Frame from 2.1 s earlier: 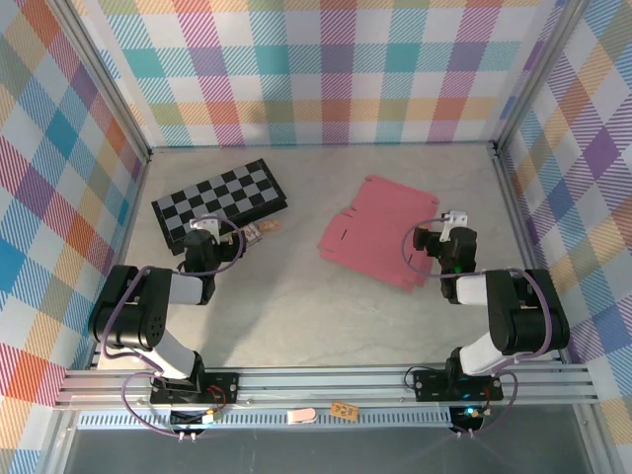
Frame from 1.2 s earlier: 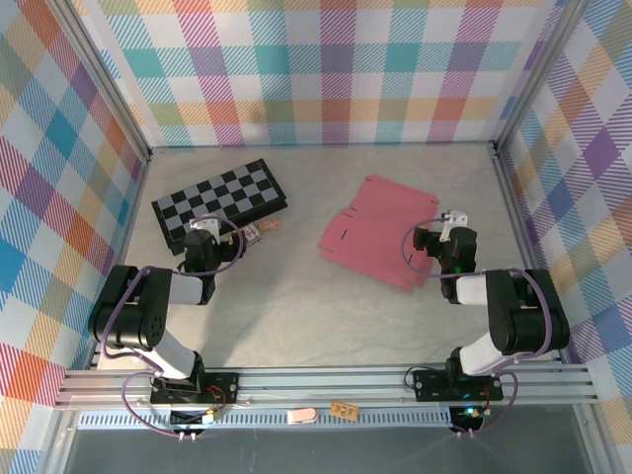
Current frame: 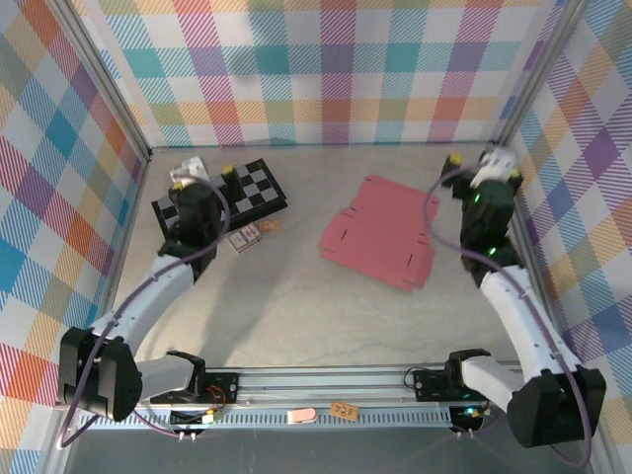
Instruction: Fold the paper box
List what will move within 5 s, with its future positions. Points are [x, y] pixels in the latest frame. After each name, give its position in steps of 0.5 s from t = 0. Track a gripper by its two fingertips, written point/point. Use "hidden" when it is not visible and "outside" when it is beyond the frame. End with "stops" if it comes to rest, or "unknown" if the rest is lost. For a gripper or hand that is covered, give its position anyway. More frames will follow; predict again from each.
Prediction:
pink and white paper box: [380, 232] [380, 232] [380, 232] [380, 232] [381, 230] [391, 217] [398, 206] [390, 208] [385, 201] [381, 179] [385, 185]
robot's left gripper: [186, 182]/[224, 170] [273, 233]/[288, 216] [324, 267]/[331, 254] [334, 269]/[338, 258] [341, 260]/[342, 256] [353, 236]/[353, 236] [363, 228]/[363, 228] [362, 225]/[362, 225] [363, 223]/[363, 223] [323, 186]/[335, 174] [323, 195]/[339, 206]
robot's right gripper: [459, 158]/[502, 167] [435, 180]/[455, 202] [410, 231]/[420, 252] [405, 232]/[413, 253] [404, 231]/[412, 253] [407, 257]/[410, 274] [405, 233]/[404, 253] [398, 225]/[397, 240] [393, 225]/[393, 227] [417, 175]/[417, 176] [420, 178]/[420, 179]

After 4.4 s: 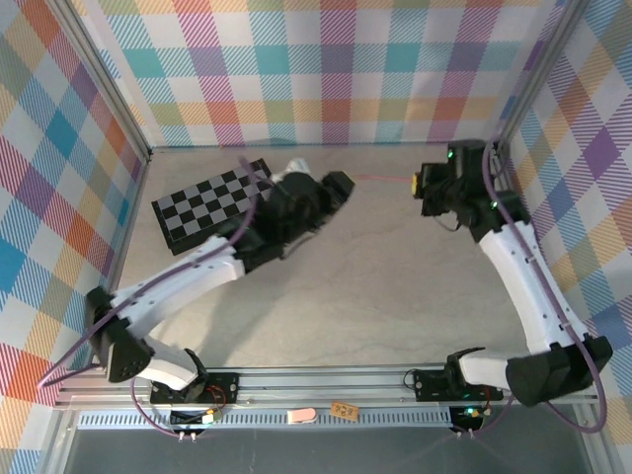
pink and white paper box: [380, 178] [385, 184] [389, 190] [394, 193] [398, 210] [374, 240] [367, 262] stops
robot's left gripper: [337, 196]/[349, 182] [320, 195]/[336, 204] [340, 182]/[355, 200] [362, 184]/[365, 189] [360, 190]/[360, 191] [330, 219]/[330, 219] [323, 240]/[323, 240] stops
robot's right gripper: [414, 182]/[414, 183] [419, 177]/[419, 178] [422, 184]/[422, 184] [422, 184]/[422, 185] [437, 136]/[441, 170] [407, 167]/[415, 195] [364, 183]/[373, 208] [359, 197]/[365, 214] [355, 201]/[357, 208] [356, 202]/[361, 216] [358, 204]/[360, 210]

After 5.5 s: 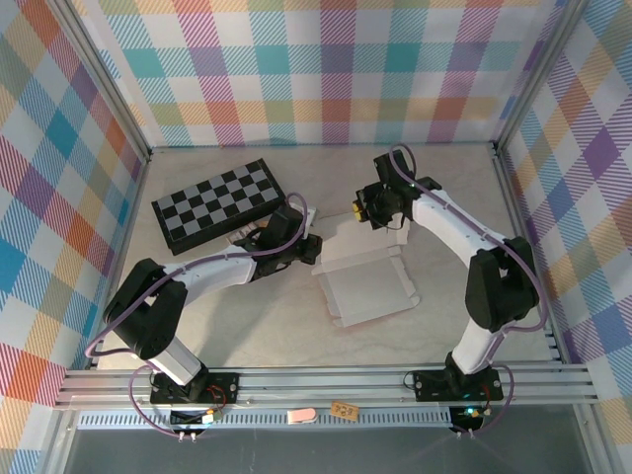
pink and white paper box: [362, 264] [372, 272] [369, 260] [364, 246] [367, 234] [370, 208] [375, 206] [367, 183] stops
robot's left gripper: [318, 242]/[319, 242] [312, 239]/[321, 240] [301, 194]/[315, 188] [305, 198]/[318, 189] [303, 165]/[314, 156] [324, 143]/[332, 135] [337, 156]/[345, 149] [343, 154]/[352, 147] [348, 160]/[357, 154] [330, 147]/[341, 141] [343, 161]/[354, 156]
robot's right gripper: [355, 211]/[356, 214] [354, 215]/[354, 215] [358, 212]/[358, 212] [360, 192]/[360, 193] [371, 179]/[371, 179] [383, 158]/[383, 158] [389, 156]/[389, 157] [391, 151]/[391, 151] stops

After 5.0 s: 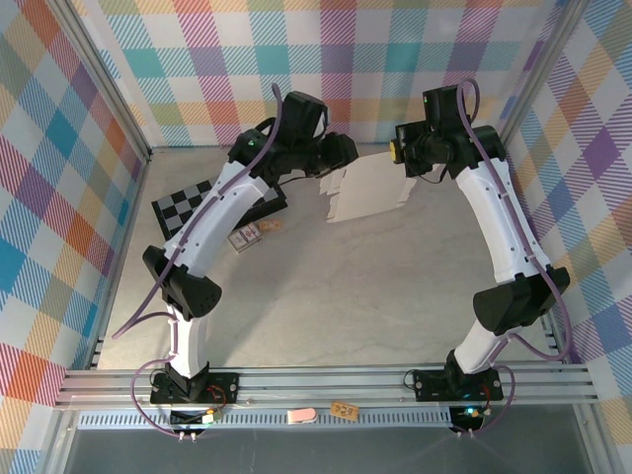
pink and white paper box: [371, 186] [368, 181] [364, 177] [364, 177] [377, 195] [386, 213] [375, 237] stops
robot's left gripper: [343, 161]/[354, 156] [347, 164]/[358, 159] [350, 162]/[358, 156] [343, 161]/[351, 151] [347, 161]/[359, 141] [275, 171]/[281, 157] [309, 234]/[311, 231] [318, 234]/[320, 231] [329, 230]/[330, 226] [326, 235]/[328, 231] [326, 236]/[328, 231]
robot's right gripper: [394, 150]/[395, 150] [394, 150]/[394, 150] [389, 152]/[389, 153] [385, 161]/[385, 162] [398, 159]/[398, 160] [422, 194]/[422, 194] [392, 185]/[392, 185] stops

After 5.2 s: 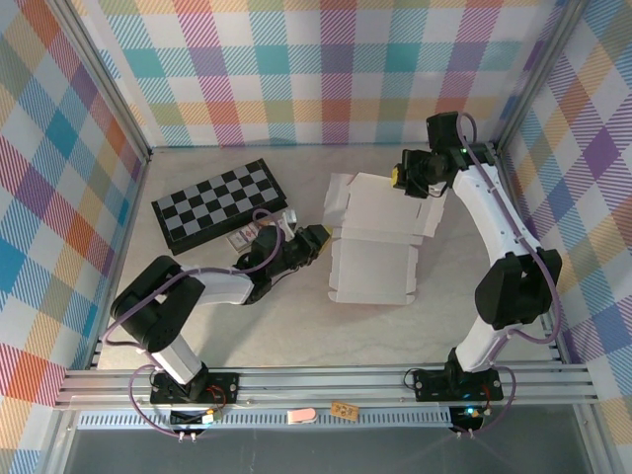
pink and white paper box: [378, 238] [378, 239] [375, 239] [373, 237] [368, 239] [363, 235] [365, 244] [362, 237] [360, 233] [357, 230] [356, 228]
robot's left gripper: [330, 236]/[332, 232] [327, 239]/[332, 234] [325, 241]/[329, 234] [329, 243]/[335, 237] [326, 245]/[336, 239] [307, 249]/[321, 241] [272, 245]/[283, 236] [277, 253]/[286, 246] [274, 251]/[283, 245] [274, 250]/[283, 245] [284, 242]/[292, 241]
robot's right gripper: [393, 180]/[393, 181] [394, 182]/[394, 183] [392, 182]/[392, 183] [390, 183]/[390, 183] [379, 184]/[379, 185] [364, 182]/[364, 183] [349, 199]/[349, 199] [346, 203]/[346, 203] [339, 185]/[339, 186] [343, 203]/[343, 203] [340, 198]/[340, 198]

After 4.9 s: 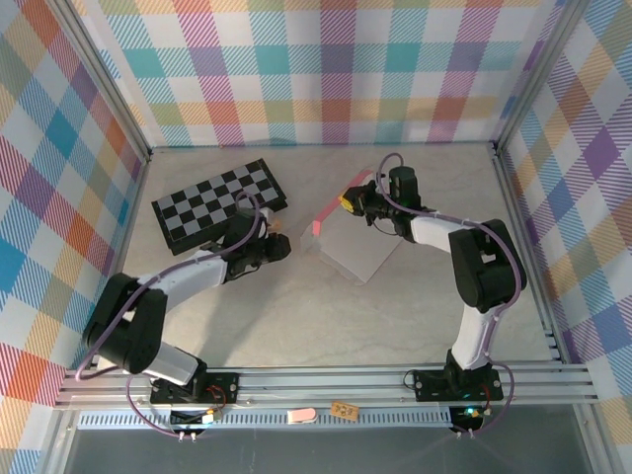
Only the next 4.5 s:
robot's left gripper: [279, 247]/[286, 245] [298, 235]/[306, 237] [299, 243]/[308, 245] [309, 240]/[319, 243] [317, 238]/[328, 242] [319, 234]/[330, 237] [318, 230]/[330, 234] [316, 227]/[330, 230] [318, 224]/[325, 225] [316, 222]/[322, 222]

